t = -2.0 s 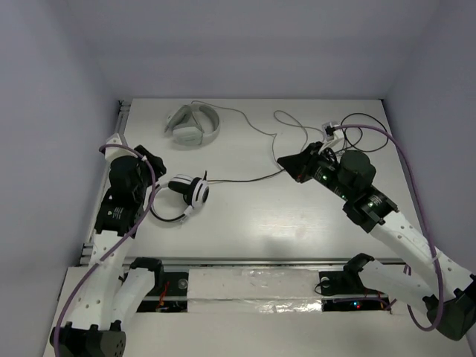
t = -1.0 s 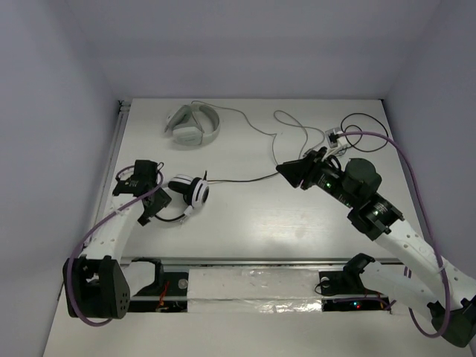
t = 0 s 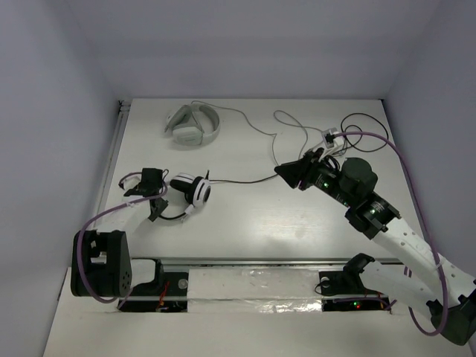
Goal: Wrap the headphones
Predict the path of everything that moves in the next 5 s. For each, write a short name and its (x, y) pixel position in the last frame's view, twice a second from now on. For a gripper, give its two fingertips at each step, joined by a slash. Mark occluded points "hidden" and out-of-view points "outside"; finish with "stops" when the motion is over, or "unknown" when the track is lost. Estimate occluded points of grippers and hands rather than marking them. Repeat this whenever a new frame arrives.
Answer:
black and white wired headphones: (184, 194) (196, 172) (209, 146) (224, 137) (228, 128) (231, 124) (231, 123) (228, 132) (226, 137) (228, 154) (243, 173)
robot's left gripper: (155, 214)/(159, 210) (158, 190)/(161, 189) (168, 141)/(171, 140) (187, 129)/(190, 128) (197, 119)/(199, 119) (200, 113)/(203, 113) (199, 129)/(202, 128) (203, 141)/(205, 140) (204, 150)/(205, 148) (192, 162)/(194, 161) (203, 178)/(206, 178)
robot's right gripper: (275, 168)/(280, 166) (279, 164)/(279, 164) (279, 162)/(279, 162) (256, 172)/(269, 161) (243, 186)/(254, 177) (243, 187)/(250, 182) (249, 192)/(249, 192) (243, 191)/(243, 191) (225, 214)/(225, 214) (232, 223)/(232, 223) (249, 202)/(249, 202)

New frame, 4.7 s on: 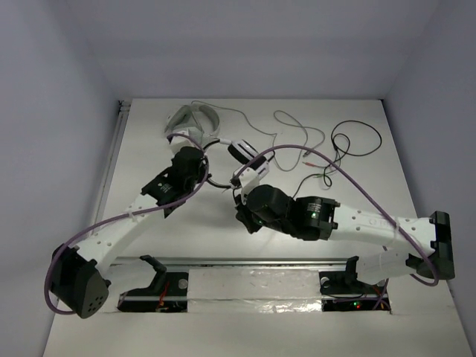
black and white wired headphones: (237, 162) (246, 179) (254, 196) (257, 208) (253, 207) (249, 194) (247, 186) (256, 156) (258, 134) (257, 119) (249, 128)
robot's left gripper: (202, 166)/(205, 166) (207, 180)/(210, 180) (222, 187)/(225, 188) (228, 189)/(231, 191) (226, 181)/(229, 182) (217, 172)/(220, 173) (214, 167)/(217, 168) (219, 123)/(222, 124) (223, 112)/(227, 113) (217, 116)/(220, 115) (209, 125)/(212, 125)
robot's right gripper: (237, 214)/(237, 214) (254, 196)/(254, 196) (271, 170)/(271, 170) (275, 163)/(279, 162) (278, 163)/(283, 162) (267, 171)/(280, 165) (256, 178)/(267, 172) (256, 179)/(266, 175) (250, 188)/(250, 188) (238, 224)/(238, 224) (236, 239)/(236, 239)

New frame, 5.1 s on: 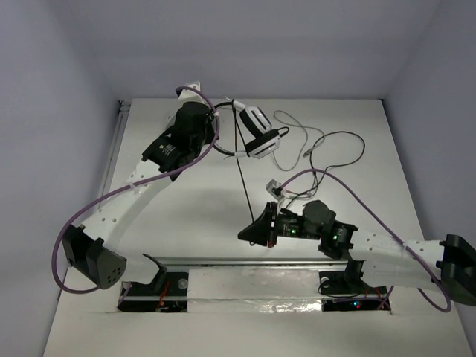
black and white wired headphones: (248, 131) (245, 170) (250, 181) (254, 192) (255, 206) (259, 200) (262, 178) (262, 152) (260, 125) (245, 122) (238, 144)
robot's left gripper: (207, 126)/(211, 126) (209, 158)/(212, 159) (212, 174)/(215, 175) (222, 180)/(225, 182) (225, 184)/(228, 186) (231, 173)/(234, 175) (232, 148)/(235, 149) (230, 118)/(233, 119) (222, 102)/(226, 102) (206, 121)/(209, 120) (193, 137)/(196, 136)
robot's right gripper: (237, 238)/(237, 238) (248, 207)/(248, 207) (265, 187)/(265, 187) (278, 173)/(278, 173) (282, 164)/(288, 163) (275, 175)/(280, 174) (261, 177)/(270, 175) (252, 186)/(262, 183) (241, 209)/(248, 206) (239, 235)/(239, 235) (230, 242)/(230, 242)

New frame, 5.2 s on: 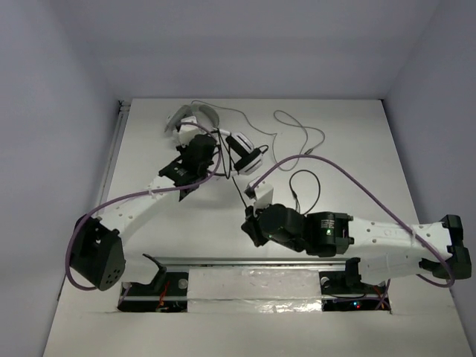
black and white wired headphones: (235, 154) (251, 195) (260, 213) (263, 216) (259, 200) (262, 178) (259, 139) (245, 122) (227, 125) (230, 151) (246, 191)
robot's left gripper: (198, 154)/(201, 153) (212, 185)/(215, 185) (227, 200)/(230, 201) (232, 193)/(235, 194) (232, 175)/(234, 176) (234, 146)/(237, 147) (224, 108)/(227, 109) (208, 95)/(211, 95) (188, 118)/(191, 117) (193, 152)/(196, 151) (215, 179)/(218, 180)
robot's right gripper: (242, 226)/(242, 226) (263, 198)/(263, 198) (273, 179)/(273, 179) (286, 170)/(286, 170) (272, 178)/(275, 177) (258, 192)/(263, 190) (258, 209)/(265, 207) (261, 221)/(265, 220) (245, 240)/(245, 240) (246, 223)/(246, 223) (274, 188)/(274, 188)

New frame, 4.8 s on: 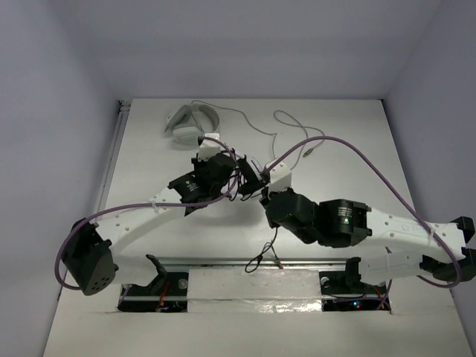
black and white wired headphones: (242, 177) (250, 208) (255, 208) (260, 200) (266, 175) (263, 149) (264, 138) (265, 126) (255, 106) (236, 73) (214, 78)
robot's left gripper: (206, 169)/(209, 169) (219, 189)/(221, 190) (230, 187)/(233, 189) (229, 168)/(232, 171) (238, 134)/(240, 136) (234, 115)/(237, 116) (234, 108)/(237, 110) (232, 93)/(234, 94) (236, 97)/(239, 98) (202, 65)/(205, 64) (167, 78)/(171, 77)
robot's right gripper: (263, 201)/(263, 201) (282, 177)/(282, 177) (290, 169)/(290, 169) (282, 178)/(284, 177) (261, 188)/(267, 186) (264, 182)/(280, 176) (278, 190)/(292, 180) (264, 199)/(276, 193) (245, 193)/(245, 193) (240, 230)/(240, 230) (244, 260)/(244, 260)

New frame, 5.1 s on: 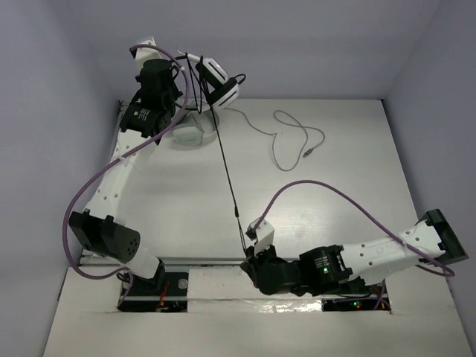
black and white wired headphones: (208, 83) (219, 121) (261, 177) (289, 233) (278, 232) (263, 186) (252, 155) (247, 155) (241, 169) (248, 175) (252, 172)
robot's left gripper: (163, 84)/(167, 83) (179, 118)/(182, 117) (237, 157)/(240, 158) (266, 200)/(268, 202) (266, 194)/(268, 197) (253, 145)/(255, 147) (235, 124)/(237, 124) (227, 141)/(229, 140) (222, 162)/(226, 161) (236, 170)/(240, 169) (213, 176)/(227, 172)
robot's right gripper: (241, 264)/(241, 264) (256, 229)/(256, 229) (341, 154)/(341, 154) (350, 156)/(350, 156) (354, 165)/(354, 165) (320, 185)/(320, 185) (256, 194)/(256, 194) (255, 199)/(255, 199) (244, 209)/(244, 209) (255, 219)/(275, 216) (307, 183)/(325, 186)

